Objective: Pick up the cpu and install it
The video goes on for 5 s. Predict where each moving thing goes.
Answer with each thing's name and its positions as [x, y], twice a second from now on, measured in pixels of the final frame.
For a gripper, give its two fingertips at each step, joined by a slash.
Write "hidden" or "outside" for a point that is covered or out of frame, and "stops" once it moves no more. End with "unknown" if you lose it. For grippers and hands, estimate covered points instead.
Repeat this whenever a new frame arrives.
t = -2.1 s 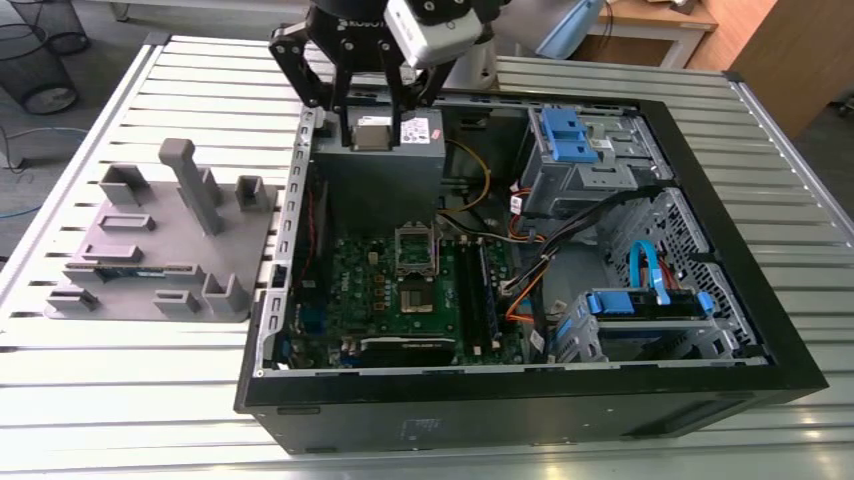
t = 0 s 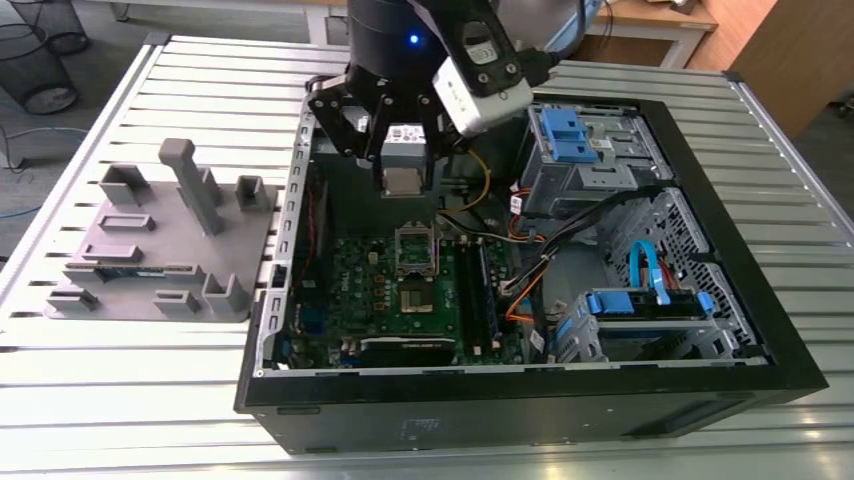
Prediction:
square silver CPU chip: [402, 181] [409, 190] [416, 198] [423, 206] [424, 211] [424, 214] [424, 218] [424, 219] [423, 221] [422, 225] [422, 230]
gripper: [424, 185]/[382, 187] [428, 195]/[387, 198] [434, 206]/[391, 208] [443, 212]/[401, 214] [449, 217]/[408, 219] [448, 223]/[407, 225] [447, 225]/[407, 227] [447, 225]/[407, 227] [447, 227]/[407, 229] [447, 231]/[407, 232] [446, 236]/[407, 236]

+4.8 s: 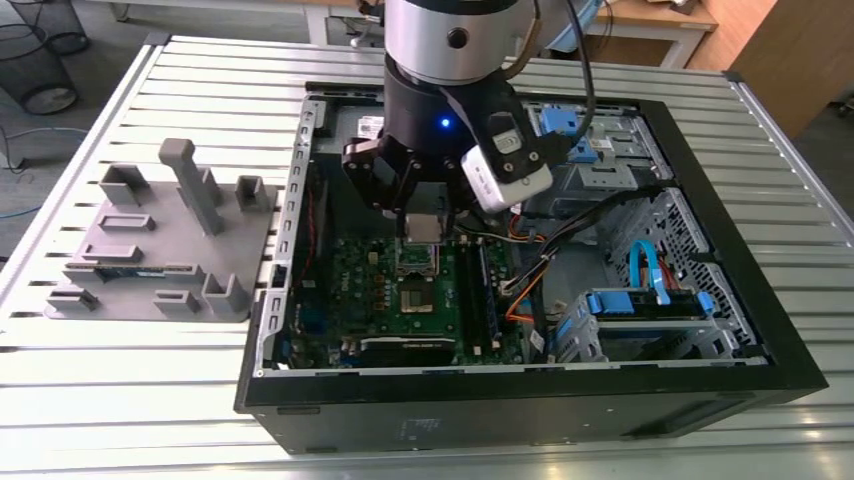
square silver CPU chip: [422, 228] [422, 233] [422, 237] [421, 243] [420, 248] [419, 253] [419, 258] [419, 262] [418, 266] [417, 270] [417, 273]
gripper: [446, 234]/[407, 235] [446, 238]/[407, 239] [445, 244]/[407, 244] [444, 249]/[407, 249] [443, 255]/[406, 255] [443, 259]/[406, 259] [442, 264]/[406, 264] [442, 268]/[406, 268] [441, 272]/[406, 272] [441, 276]/[406, 275] [440, 280]/[405, 280]

